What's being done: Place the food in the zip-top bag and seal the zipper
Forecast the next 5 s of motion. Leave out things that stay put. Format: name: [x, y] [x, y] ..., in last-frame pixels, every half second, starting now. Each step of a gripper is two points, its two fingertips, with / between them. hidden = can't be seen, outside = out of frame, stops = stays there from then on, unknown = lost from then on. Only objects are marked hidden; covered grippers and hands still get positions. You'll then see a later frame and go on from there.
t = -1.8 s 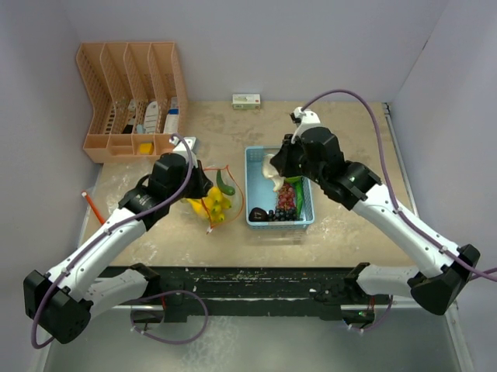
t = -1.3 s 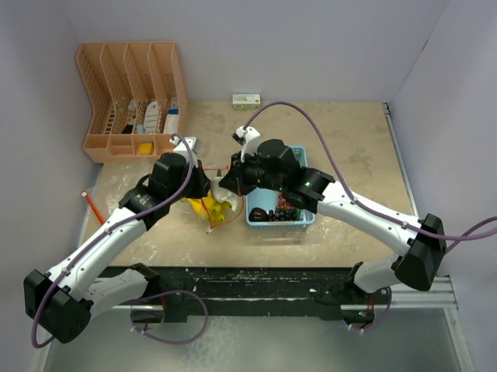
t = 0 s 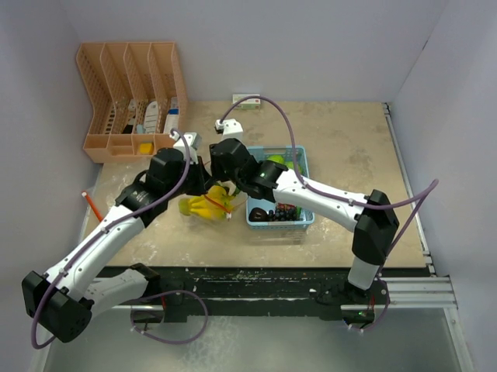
clear zip-top bag with orange zipper: [210, 198] [211, 198] [213, 198] [223, 187] [229, 174] [234, 160] [233, 157] [232, 157] [231, 157] [231, 157] [233, 174]
yellow banana bunch: [206, 204] [207, 204] [207, 205] [225, 195] [231, 184] [233, 173] [234, 170] [234, 170] [235, 170] [235, 170] [230, 186]
white mushroom: [230, 188] [228, 187] [226, 186] hidden hidden [231, 155] [231, 155] [231, 154] [231, 153] [231, 153] hidden
small dark green pepper: hidden hidden [232, 199] [223, 180] [230, 167] [242, 157] [244, 153] [244, 153] [244, 153] [244, 153] hidden
robot's left gripper: [215, 181]/[215, 181] [216, 181]/[216, 181] [215, 181]/[215, 181] [207, 181]/[207, 181] [194, 169]/[219, 172] [197, 184]/[218, 192] [205, 186]/[222, 190] [215, 186]/[234, 193] [212, 184]/[230, 190] [220, 184]/[231, 186] [214, 176]/[214, 176]
robot's right gripper: [211, 167]/[221, 165] [220, 174]/[243, 169] [241, 195]/[244, 194] [224, 165]/[224, 165] [242, 180]/[242, 180] [252, 143]/[252, 143] [247, 145]/[247, 145] [245, 139]/[245, 139] [244, 140]/[244, 140] [243, 140]/[243, 140] [253, 155]/[253, 155]

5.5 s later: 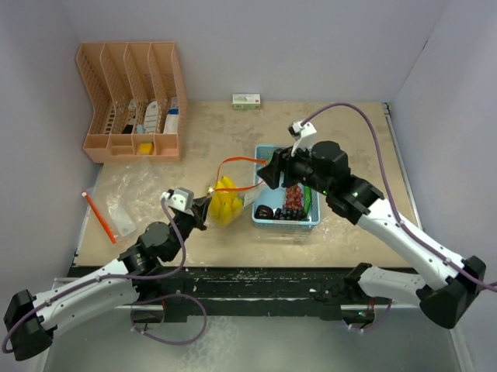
clear zip-top bag with orange zipper: [235, 191] [230, 196] [228, 200] [228, 202] [228, 202] [228, 202] [228, 202] [227, 202] [227, 202] [227, 202] [214, 208]
yellow banana bunch: [225, 202] [221, 204] [219, 206] [218, 207] [218, 207] [218, 208] [218, 208] [217, 206] [217, 207] [217, 206] [201, 212]
robot's left gripper: [210, 195]/[210, 195] [201, 206]/[201, 206] [201, 208]/[201, 208] [199, 205]/[199, 205] [198, 204]/[198, 204] [198, 204]/[198, 204] [198, 204]/[198, 204] [198, 204]/[198, 204] [192, 201]/[200, 204] [200, 199]/[200, 199] [184, 199]/[184, 199]
robot's right gripper: [258, 172]/[273, 165] [222, 183]/[227, 167] [206, 199]/[205, 180] [203, 203]/[199, 187] [200, 204]/[196, 191] [199, 206]/[195, 195] [197, 204]/[194, 196] [196, 203]/[195, 199] [195, 201]/[195, 199] [195, 200]/[195, 199] [202, 194]/[202, 192]

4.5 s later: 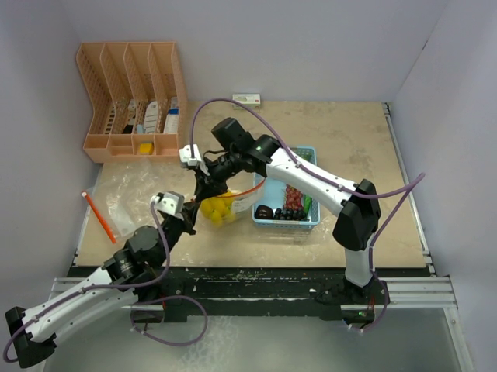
clear zip-top bag with orange zipper: [227, 202] [214, 208] [207, 207] [201, 201] [196, 189] [197, 165] [197, 141] [224, 146] [235, 150] [235, 150] [239, 147]
yellow banana bunch: [217, 206] [200, 212] [192, 207] [187, 204] [185, 195] [191, 173] [197, 152] [220, 155] [231, 158] [230, 158] [233, 155]
small dark green pepper: hidden [217, 221] [211, 216] [208, 212] [203, 210] hidden hidden hidden hidden hidden hidden
clear zip-top bag with orange zipper: [126, 202] [126, 202] [126, 202] [126, 202] [126, 202] [126, 202] [126, 202] [126, 202] [128, 202] [155, 199] [217, 212]
robot's left gripper: [200, 199]/[200, 199] [184, 199]/[184, 199] [169, 194]/[169, 194] [158, 189]/[158, 189] [172, 175]/[172, 175] [186, 127]/[186, 127] [140, 137]/[171, 130] [5, 204]/[27, 187] [23, 201]/[49, 188] [33, 197]/[61, 187] [53, 187]/[82, 179]
robot's right gripper: [195, 200]/[195, 199] [203, 194]/[203, 192] [228, 189]/[228, 187] [245, 182]/[246, 181] [251, 174]/[271, 154] [253, 176]/[274, 159] [224, 190]/[242, 171] [144, 201]/[161, 184] [146, 210]/[167, 196] [192, 191]/[192, 191] [235, 195]/[251, 189]

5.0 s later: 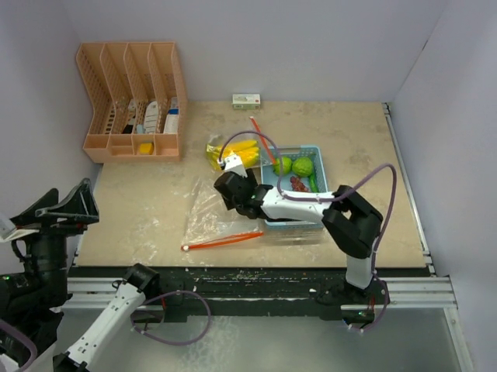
clear zip-top bag with orange zipper: [221, 213] [221, 213] [221, 213] [223, 213] [219, 174] [217, 160] [216, 157] [213, 160] [214, 164] [220, 164] [214, 172]
robot's left gripper: [57, 185]/[86, 177] [91, 176]/[121, 170] [96, 176]/[125, 170] [100, 176]/[129, 171] [110, 174]/[138, 173] [177, 168]/[195, 170] [200, 165]/[214, 164] [204, 161]/[216, 160] [209, 159]/[210, 159] [191, 167]/[191, 167] [183, 173]/[183, 173]
robot's right gripper: [231, 197]/[248, 189] [219, 230]/[231, 210] [227, 239]/[235, 218] [235, 230]/[239, 221] [228, 186]/[228, 186] [228, 163]/[228, 163] [226, 163]/[226, 163] [222, 166]/[222, 166] [221, 171]/[221, 171] [251, 163]/[251, 163] [246, 173]/[263, 169]

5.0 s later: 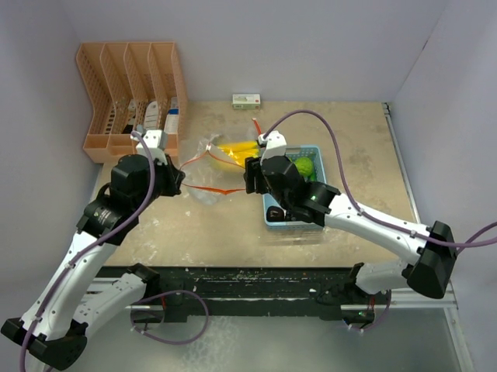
clear zip-top bag with orange zipper: [214, 172] [208, 181] [202, 190] [204, 191] [205, 191] [206, 192] [205, 195] [201, 196] [203, 197] [210, 198] [215, 198]
bumpy round green fruit: [303, 167] hidden hidden [303, 167] [302, 167] hidden [206, 190] [209, 185] [209, 189] [203, 204] [199, 215]
robot's left gripper: [183, 173]/[183, 173] [177, 177]/[177, 177] [185, 182]/[185, 182] [199, 184]/[199, 184] [201, 183]/[201, 183] [201, 184]/[201, 184] [201, 184]/[201, 184] [197, 188]/[197, 188] [211, 185]/[211, 185] [218, 188]/[218, 188] [218, 188]/[218, 188]
robot's right gripper: [245, 174]/[263, 169] [242, 175]/[264, 163] [281, 158]/[305, 160] [294, 160]/[316, 164] [297, 166]/[309, 168] [293, 156]/[310, 158] [205, 195]/[214, 185] [202, 192]/[213, 184] [211, 184]/[232, 176] [240, 174]/[267, 168] [273, 169]/[298, 172]

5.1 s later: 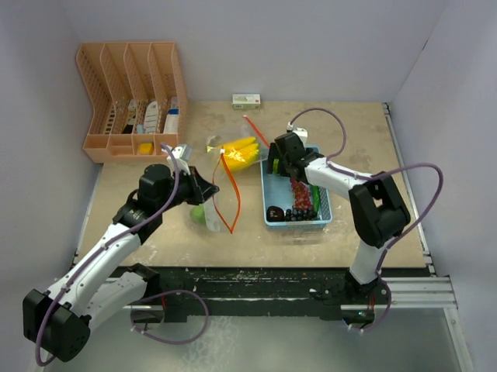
clear zip-top bag with orange zipper: [215, 198] [215, 199] [215, 199] [215, 199] [217, 199] [218, 201] [219, 200] [218, 201] [218, 200] [222, 199] [230, 197]
bumpy round green fruit: [199, 215] [199, 215] [199, 215] [199, 214] [203, 213] [202, 216] [201, 216] [201, 216] [201, 216] [206, 215] [216, 214]
bumpy round green fruit: [282, 165] [282, 165] hidden [235, 196] [230, 199] [219, 217] [218, 219] [217, 220] [217, 220] [222, 218] [231, 215]
red grape bunch: [301, 194] [301, 194] [301, 194] hidden [301, 194] hidden [300, 194] [298, 194] [284, 180] [264, 172] [248, 178]
robot's right gripper: [272, 168]/[296, 171] [275, 163]/[291, 165] [267, 162]/[283, 162] [225, 207]/[234, 196] [227, 198]/[241, 190] [220, 186]/[243, 174] [276, 180]/[302, 181] [286, 196]/[306, 198] [293, 174]/[295, 174] [242, 186]/[243, 185] [225, 189]/[226, 188]

